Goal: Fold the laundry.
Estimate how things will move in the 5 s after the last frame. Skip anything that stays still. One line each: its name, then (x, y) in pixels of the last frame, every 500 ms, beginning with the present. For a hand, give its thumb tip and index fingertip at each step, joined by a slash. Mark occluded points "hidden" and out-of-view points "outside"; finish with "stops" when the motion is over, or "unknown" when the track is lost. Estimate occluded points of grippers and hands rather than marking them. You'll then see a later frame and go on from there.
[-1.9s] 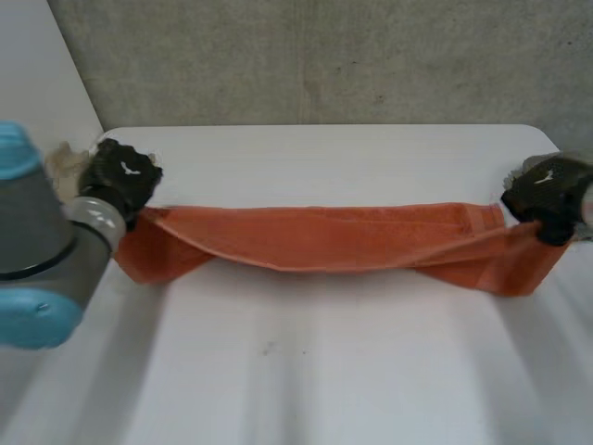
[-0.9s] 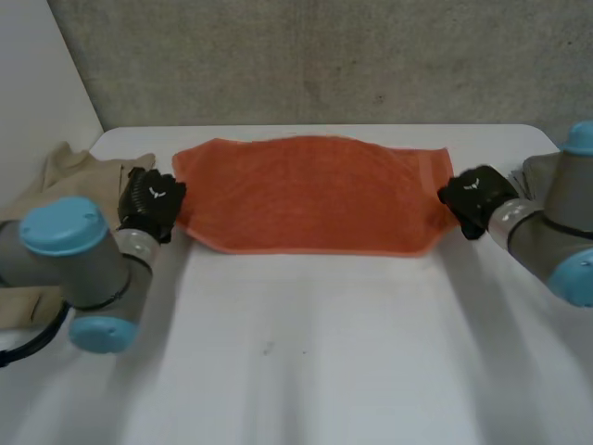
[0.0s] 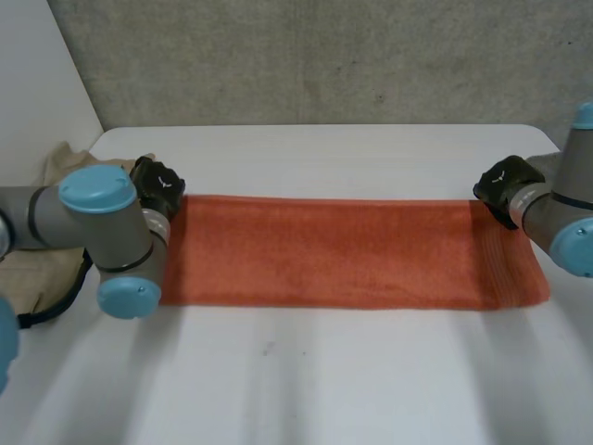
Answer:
orange towel: (341, 252) (333, 259) (332, 262) (356, 266) (401, 279) (339, 278) (332, 277) (304, 271) (304, 280) (301, 283) (298, 283)
left robot hand: (174, 208)/(183, 190) (171, 220)/(186, 155) (183, 236)/(197, 147) (180, 239)/(196, 150) (170, 230)/(186, 137) (184, 234)/(203, 141) (239, 237)/(266, 142) (202, 232)/(223, 136) (250, 289)/(275, 202) (258, 308)/(293, 229) (272, 248)/(323, 159)
right robot hand: (502, 221)/(481, 197) (519, 252)/(491, 194) (530, 297)/(506, 240) (555, 275)/(540, 249) (520, 234)/(496, 203) (294, 310)/(260, 276) (399, 318)/(378, 286) (271, 305)/(235, 269) (321, 303)/(295, 238) (353, 299)/(328, 226) (334, 337)/(302, 256)

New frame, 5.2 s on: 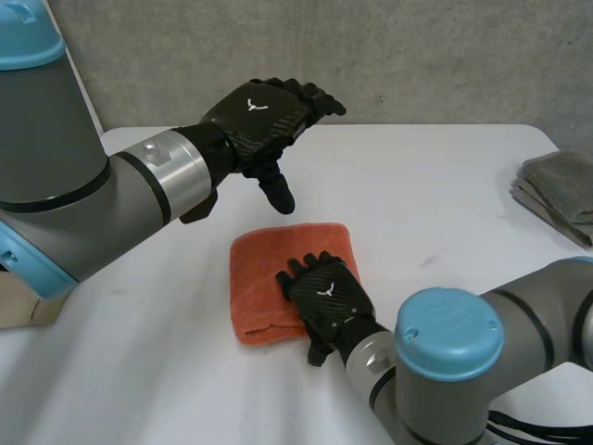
orange towel: (296, 283) (296, 283) (296, 275) (317, 272) (316, 272) (314, 270) (342, 254) (459, 207) (514, 197) (569, 187) (568, 188)
left robot hand: (287, 210)/(344, 112) (292, 219)/(349, 122) (292, 224)/(348, 129) (288, 228)/(345, 133) (287, 233)/(343, 139) (286, 237)/(341, 144) (285, 242)/(340, 149) (282, 241)/(338, 145) (283, 237)/(338, 139) (284, 234)/(337, 134) (198, 238)/(242, 148)
right robot hand: (315, 362)/(280, 276) (312, 345)/(278, 269) (299, 311)/(273, 261) (360, 311)/(334, 243) (356, 323)/(324, 248) (350, 314)/(317, 245) (371, 280)/(344, 237) (483, 228)/(451, 190) outside outside outside

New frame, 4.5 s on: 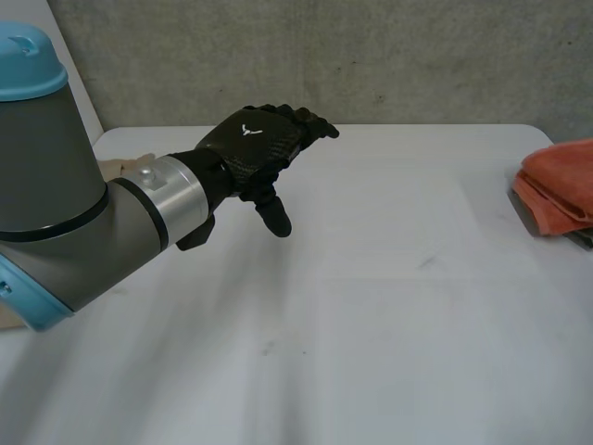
tan shorts: (61, 232) (61, 232) (61, 232) (61, 231) (99, 238) (250, 281) (250, 281) (249, 273) (247, 263) (315, 260) (367, 286)
left robot hand: (284, 234)/(337, 134) (198, 238)/(242, 148) (112, 242)/(147, 162) (49, 233)/(72, 171) (124, 207)/(138, 166) (311, 271)/(344, 180) (212, 275)/(233, 182) (188, 262)/(205, 169) (180, 243)/(195, 148) (137, 207)/(144, 107) (160, 225)/(172, 130)
right robot hand: outside outside outside (399, 317)/(364, 233) (414, 314)/(382, 229) (442, 281)/(416, 195) (347, 363)/(297, 276) (300, 366)/(250, 296) (271, 346)/(229, 296) (477, 240)/(454, 210) (467, 255)/(435, 178)

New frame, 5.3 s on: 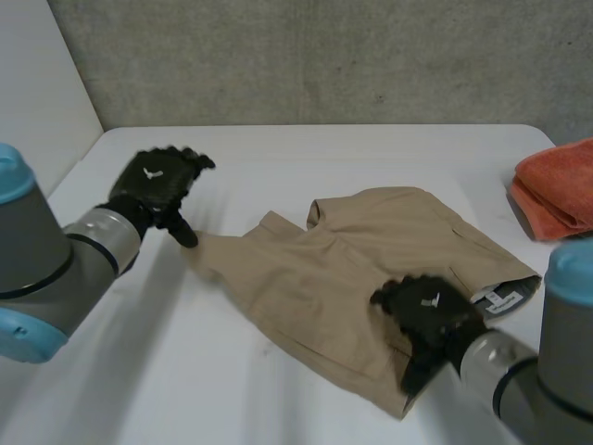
tan shorts: (367, 286) (367, 286) (357, 253) (345, 185) (301, 125) (308, 233) (309, 255) stops
left robot hand: (193, 244)/(213, 165) (204, 260)/(218, 238) (178, 203)/(187, 180) (201, 113)/(208, 91) (178, 87)/(185, 61) (184, 294)/(202, 238) (183, 322)/(202, 268) (182, 287)/(200, 245) (189, 280)/(205, 241) (190, 269)/(204, 234) (188, 310)/(206, 271)
right robot hand: (409, 390)/(373, 299) (390, 402)/(364, 350) (445, 262)/(410, 213) (444, 127)/(424, 92) (420, 103)/(398, 54) (422, 301)/(390, 258) (429, 328)/(405, 297) (416, 350)/(396, 298) (409, 353)/(384, 298) (409, 365)/(385, 307) (410, 317)/(394, 286)

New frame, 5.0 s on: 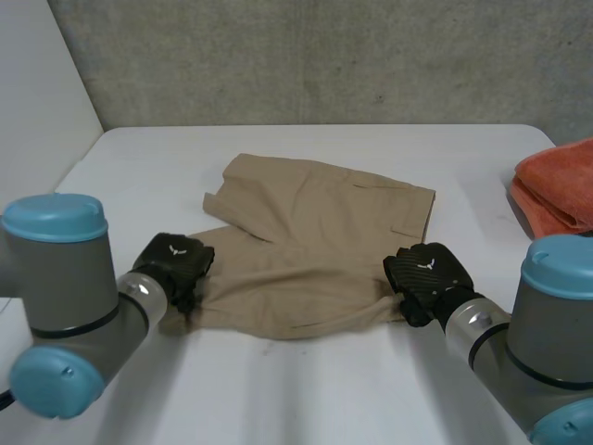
tan shorts: (309, 253) (313, 300) (322, 264) (323, 253) (322, 252) (325, 255) (328, 260) (332, 266) (324, 270) stops
left robot hand: (188, 310)/(206, 271) (182, 367)/(218, 316) (245, 231)/(261, 202) (254, 208)/(271, 144) (247, 246)/(268, 159) (259, 259)/(284, 173) (285, 247)/(313, 163) (311, 235)/(342, 153) (296, 279)/(319, 206) (294, 258)/(330, 177) (307, 227)/(364, 137)
right robot hand: (410, 317)/(394, 286) (447, 344)/(418, 313) (449, 259)/(429, 225) (452, 261)/(433, 196) (447, 292)/(430, 241) (434, 288)/(419, 245) (420, 260)/(407, 200) (406, 233)/(395, 154) (389, 276)/(372, 206) (380, 303)/(355, 225) (356, 332)/(329, 250)

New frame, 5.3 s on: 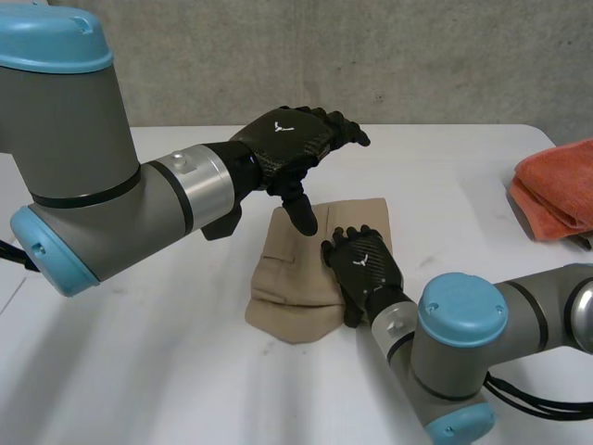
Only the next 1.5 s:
tan shorts: (322, 269) (414, 217) (506, 165) (579, 123)
right robot hand: (351, 324)/(326, 248) (419, 263)/(390, 208) (488, 202)/(454, 168) (542, 153)/(505, 136)

